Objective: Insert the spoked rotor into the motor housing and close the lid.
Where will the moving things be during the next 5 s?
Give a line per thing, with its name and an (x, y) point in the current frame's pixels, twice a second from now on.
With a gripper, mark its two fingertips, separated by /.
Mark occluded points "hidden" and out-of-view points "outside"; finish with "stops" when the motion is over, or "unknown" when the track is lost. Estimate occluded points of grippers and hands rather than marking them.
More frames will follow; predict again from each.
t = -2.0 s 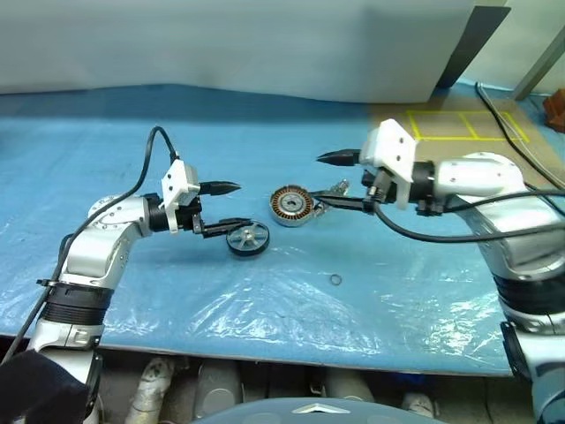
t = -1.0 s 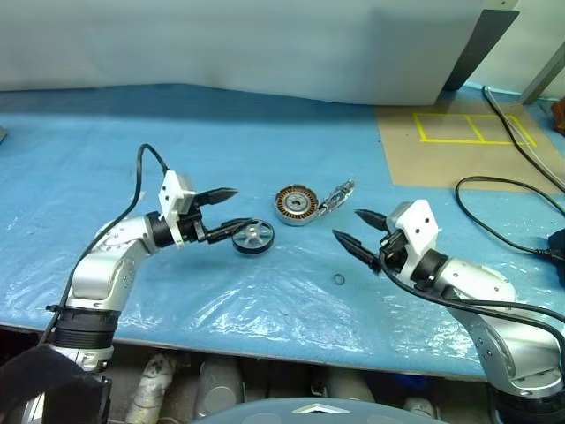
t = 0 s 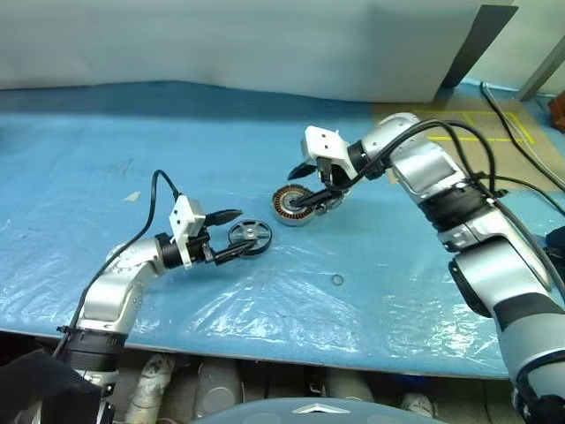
motor housing with copper coils: (293, 205) (290, 203) (289, 204) (289, 206) (312, 233) (316, 252) (313, 255) (309, 258) (312, 256) (312, 257) (316, 259)
round lid with circuit board: (334, 196) hidden (335, 196) hidden (346, 199) (331, 204) (325, 205) (314, 206) (327, 208) (332, 211) (343, 216)
left gripper: (243, 212)/(257, 241) (243, 220)/(259, 247) (243, 217)/(260, 247) (247, 216)/(265, 245) (247, 216)/(266, 245) (246, 216)/(265, 245) (247, 218)/(266, 245) (249, 216)/(268, 243) (251, 230)/(267, 259) (255, 225)/(270, 257) (262, 219)/(276, 252)
right gripper: (287, 178)/(290, 205) (286, 189)/(292, 223) (288, 198)/(295, 229) (292, 207)/(298, 223) (318, 230)/(329, 243) (317, 248)/(336, 252) (313, 252)/(335, 253) (298, 245)/(336, 240) (327, 241)/(355, 269) (338, 238)/(347, 281) (354, 217)/(346, 269)

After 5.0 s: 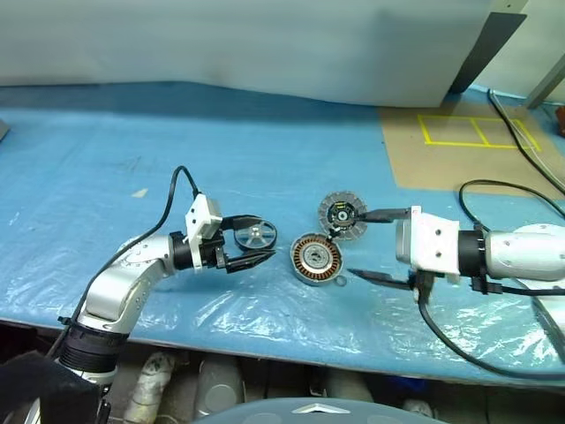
motor housing with copper coils: (316, 259) (315, 258) (314, 257) (312, 257) (314, 257) (314, 257) (314, 257) (314, 257) (313, 256) (310, 249) (308, 241)
round lid with circuit board: (343, 216) (341, 214) (340, 214) (337, 213) (340, 214) (341, 214) (340, 212) (340, 212) (339, 211) (328, 202) (317, 193)
left gripper: (262, 219)/(276, 252) (262, 216)/(276, 246) (265, 202)/(282, 230) (267, 198)/(284, 223) (263, 204)/(280, 231) (264, 213)/(279, 242) (260, 218)/(278, 246) (260, 220)/(274, 249) (259, 220)/(275, 247) (259, 223)/(276, 250) (260, 225)/(277, 253)
right gripper: (354, 217)/(346, 269) (391, 185)/(379, 198) (429, 189)/(463, 186) (426, 155)/(478, 142) (415, 160)/(381, 170) (332, 230)/(337, 274) (307, 248)/(316, 291) (308, 254)/(319, 293) (313, 253)/(325, 291) (313, 246)/(326, 276) (313, 240)/(328, 260)

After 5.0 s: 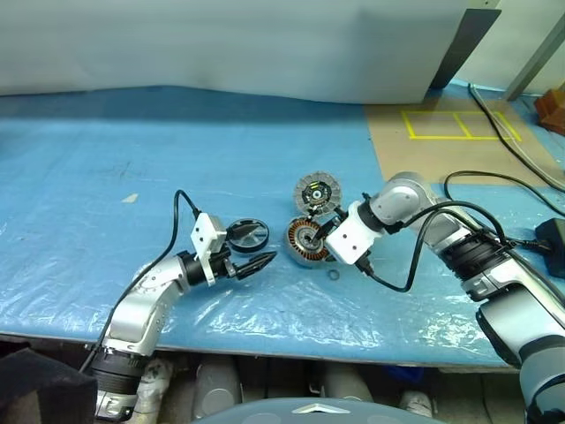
round lid with circuit board: (317, 193) (311, 196) (307, 198) stops
small metal ring: (334, 275) (334, 275) (335, 275) (335, 276) (336, 276) (336, 277) (334, 277) (325, 258) (302, 248) stops
right gripper: (313, 240)/(328, 260) (314, 237)/(328, 264) (315, 231)/(327, 266) (319, 245)/(315, 281) (335, 257)/(323, 286) (335, 269)/(325, 295) (334, 270)/(329, 281) (326, 252)/(321, 262) (303, 242)/(300, 254) stops

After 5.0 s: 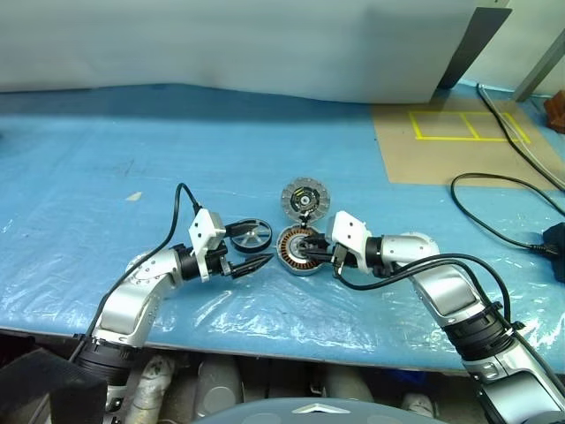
left gripper: (260, 225)/(275, 254) (259, 225)/(274, 255) (259, 225)/(273, 255) (259, 224)/(274, 254) (260, 223)/(275, 253) (261, 223)/(276, 252) (261, 223)/(276, 252) (260, 223)/(276, 252) (260, 222)/(275, 252) (242, 201)/(254, 234) (247, 204)/(247, 236)
right gripper: (303, 239)/(299, 252) (301, 236)/(297, 253) (298, 230)/(294, 250) (290, 230)/(290, 234) (290, 242)/(290, 247) (292, 240)/(292, 246) (294, 240)/(294, 246) (296, 240)/(296, 246) (297, 242)/(297, 246) (302, 234)/(302, 239) (307, 229)/(307, 233)

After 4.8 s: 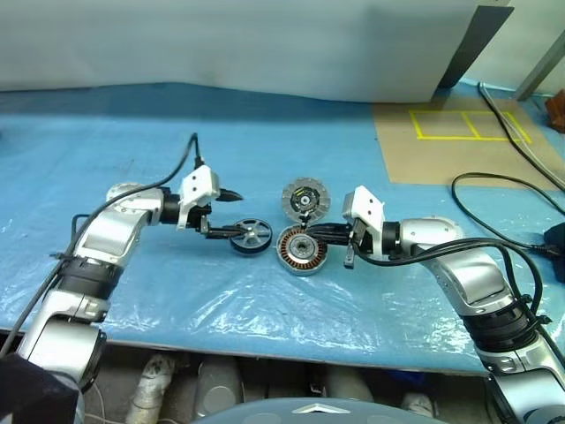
spoked rotor: (252, 236) (252, 236) (254, 237) (255, 238) (257, 249) (260, 250) (263, 249) (263, 249) (263, 249) stops
left gripper: (244, 199)/(247, 231) (251, 213)/(247, 244) (253, 219)/(246, 249) (252, 225)/(247, 250) (254, 237)/(249, 261) (256, 235)/(253, 260) (258, 230)/(258, 254) (264, 227)/(261, 250) (266, 229)/(255, 253) (268, 232)/(254, 256) (269, 233)/(258, 252)
right gripper: (305, 228)/(305, 232) (310, 231)/(310, 235) (315, 233)/(315, 237) (316, 236)/(316, 239) (316, 237)/(316, 240) (318, 232)/(318, 236) (320, 228)/(320, 231) stops

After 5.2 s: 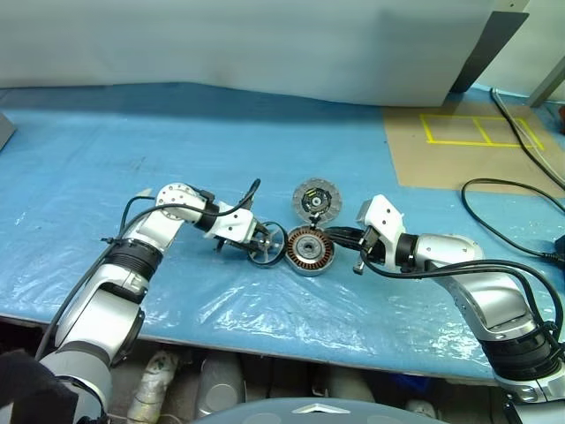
spoked rotor: (267, 245) (277, 244) (288, 242) (301, 236) (304, 234) (306, 236) (307, 239) (312, 243) stops
left gripper: (269, 233)/(260, 251) (278, 232)/(272, 251) (286, 231)/(284, 250) (297, 225)/(295, 244) (301, 223)/(299, 240) (303, 225)/(301, 243) (303, 227)/(300, 247) (301, 218)/(296, 248) (285, 213)/(286, 241) (269, 208)/(275, 233) (259, 210)/(268, 233)
right gripper: (324, 230)/(324, 233) (327, 227)/(326, 231) (329, 225)/(328, 228) (332, 225)/(330, 229) (334, 227)/(332, 230) (334, 228)/(333, 231) (335, 230)/(334, 232) (332, 231)/(330, 233) (319, 231)/(318, 234) (306, 231)/(305, 234) (299, 232)/(298, 236)

